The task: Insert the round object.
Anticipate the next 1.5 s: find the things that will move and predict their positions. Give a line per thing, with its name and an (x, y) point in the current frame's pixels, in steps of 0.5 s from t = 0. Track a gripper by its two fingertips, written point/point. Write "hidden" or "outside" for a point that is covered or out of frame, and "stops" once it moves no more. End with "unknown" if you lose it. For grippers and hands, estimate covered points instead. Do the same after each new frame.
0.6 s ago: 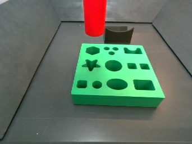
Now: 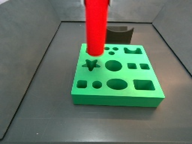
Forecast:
red cylinder: (96, 21) (112, 34) (121, 40) (122, 40)
robot gripper: (84, 6)/(110, 6) (100, 20)/(125, 21) (110, 27)/(135, 28) (111, 26)/(136, 27)

